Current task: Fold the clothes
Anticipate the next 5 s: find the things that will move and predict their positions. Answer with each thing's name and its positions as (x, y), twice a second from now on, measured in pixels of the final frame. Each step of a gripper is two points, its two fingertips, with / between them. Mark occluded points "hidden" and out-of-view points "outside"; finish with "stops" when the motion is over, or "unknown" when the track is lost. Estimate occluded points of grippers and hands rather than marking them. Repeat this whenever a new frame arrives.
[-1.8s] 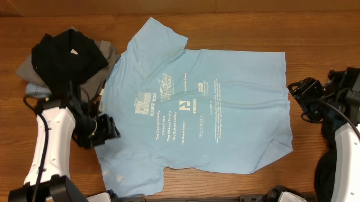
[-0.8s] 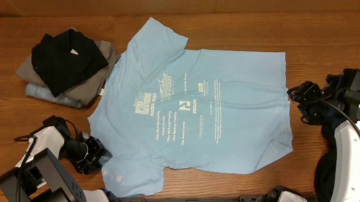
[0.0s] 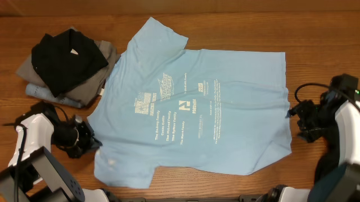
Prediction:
robot's left gripper: (101, 145)/(101, 145) (97, 139)/(97, 139) (97, 139)/(97, 138) (96, 139)/(97, 138) (96, 139)/(97, 138) (96, 139)/(97, 138) (96, 139)/(97, 138) (96, 144)/(103, 138) (86, 155)/(97, 145) (95, 158)/(101, 153) (101, 142)/(101, 142)
robot's right gripper: (286, 117)/(297, 133) (272, 138)/(282, 150) (266, 147)/(274, 156) (268, 145)/(272, 150) (269, 150)/(271, 152) (270, 151)/(270, 151) (274, 143)/(274, 143) (275, 139)/(275, 139) (275, 139)/(275, 139) (275, 139)/(275, 139) (278, 131)/(278, 131)

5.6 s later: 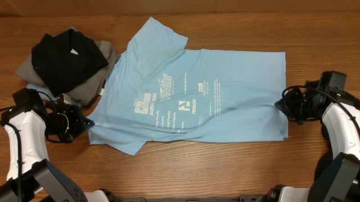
robot's left gripper: (93, 123)/(93, 123) (90, 124)/(97, 118) (123, 137)/(133, 134) (128, 149)/(137, 149) (128, 151)/(128, 151) (125, 115)/(126, 115) (128, 95)/(131, 95) (125, 100)/(140, 101) (139, 115)/(140, 115) (134, 105)/(134, 105) (126, 123)/(127, 123)
robot's right gripper: (276, 103)/(276, 103) (276, 94)/(276, 94) (275, 96)/(275, 96) (275, 96)/(275, 96) (275, 99)/(275, 99) (278, 90)/(278, 90) (284, 83)/(284, 83) (282, 85)/(282, 85) (282, 85)/(282, 85) (289, 99)/(289, 99) (301, 139)/(301, 139)

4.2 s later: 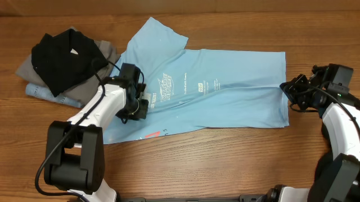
robot's left gripper: (138, 117)/(138, 117) (131, 114)/(132, 114) (128, 121)/(128, 121) (144, 105)/(145, 105) (142, 99)/(142, 99) (125, 106)/(142, 109) (130, 103)/(143, 107) (133, 113)/(133, 113) (128, 88)/(136, 90) (126, 113)/(132, 115) (125, 90)/(128, 90)
robot's right gripper: (281, 86)/(281, 86) (297, 118)/(297, 118) (304, 135)/(304, 135) (299, 111)/(299, 112) (291, 102)/(291, 103) (281, 100)/(288, 113) (269, 105)/(275, 114) (265, 105)/(272, 114) stops

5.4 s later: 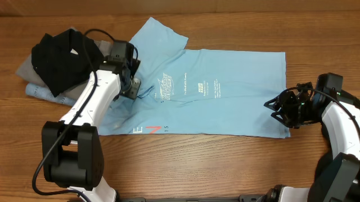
light blue t-shirt: (190, 89) (190, 89) (189, 89) (189, 89) (189, 88) (189, 87) (189, 87) (198, 93) stops
robot's left gripper: (117, 88)/(132, 93) (123, 98)/(134, 100) (129, 70)/(139, 71) (146, 88)/(155, 90) (151, 72)/(152, 73) (131, 85)/(141, 88) (107, 98)/(119, 98) (108, 105)/(122, 104) (117, 108)/(117, 108) (103, 104)/(116, 103) (108, 107)/(124, 104)
robot's right gripper: (265, 105)/(272, 114) (265, 105)/(272, 114) (265, 105)/(272, 114) (265, 105)/(272, 114) (265, 105)/(273, 114) (271, 116)/(275, 120) (273, 133)/(274, 135) (287, 141)/(288, 143) (290, 142)/(291, 143) (288, 140)/(292, 145) (266, 113)/(272, 119)

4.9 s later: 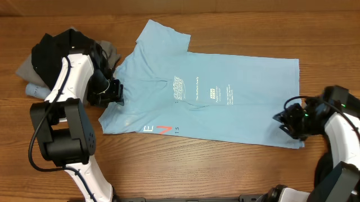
light blue t-shirt: (199, 93) (200, 93) (201, 95) (203, 96) (204, 97) (205, 97) (203, 98) (202, 99) stops
robot's left gripper: (108, 107)/(123, 104) (119, 111)/(125, 110) (111, 108)/(115, 107) (112, 113)/(121, 111) (121, 118)/(122, 118) (116, 109)/(116, 109) (108, 119)/(116, 118) (111, 122)/(111, 122) (96, 115)/(105, 113) (123, 68)/(143, 69) (137, 85)/(150, 86)
robot's right gripper: (273, 117)/(279, 125) (260, 119)/(261, 120) (264, 127)/(264, 127) (263, 129)/(267, 133) (259, 138)/(259, 138) (276, 143)/(276, 143) (271, 140)/(272, 141) (272, 147)/(272, 148) (280, 152)/(281, 154) (290, 92)/(298, 99) (284, 118)/(284, 118)

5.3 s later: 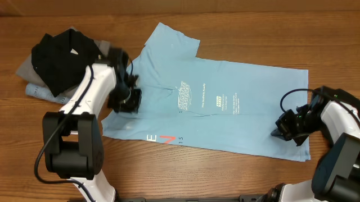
light blue t-shirt: (204, 102) (200, 106) (197, 111) (194, 116) (194, 116) (194, 117) (194, 117) (194, 118) (195, 118) (198, 122) (200, 124)
robot's left gripper: (132, 112)/(137, 112) (128, 137)/(129, 137) (117, 145)/(120, 144) (123, 56)/(145, 59) (143, 40)/(161, 45) (159, 48)/(159, 48) (156, 47)/(157, 47) (159, 53)/(159, 53) (159, 56)/(159, 56) (144, 63)/(144, 63) (127, 85)/(127, 85)
robot's right gripper: (272, 134)/(272, 134) (277, 148)/(277, 148) (284, 138)/(285, 141) (299, 78)/(305, 88) (284, 81)/(292, 90) (288, 79)/(298, 90) (297, 66)/(307, 74) (294, 74)/(301, 81) (292, 81)/(292, 81) (299, 79)/(299, 79) (315, 97)/(315, 98)

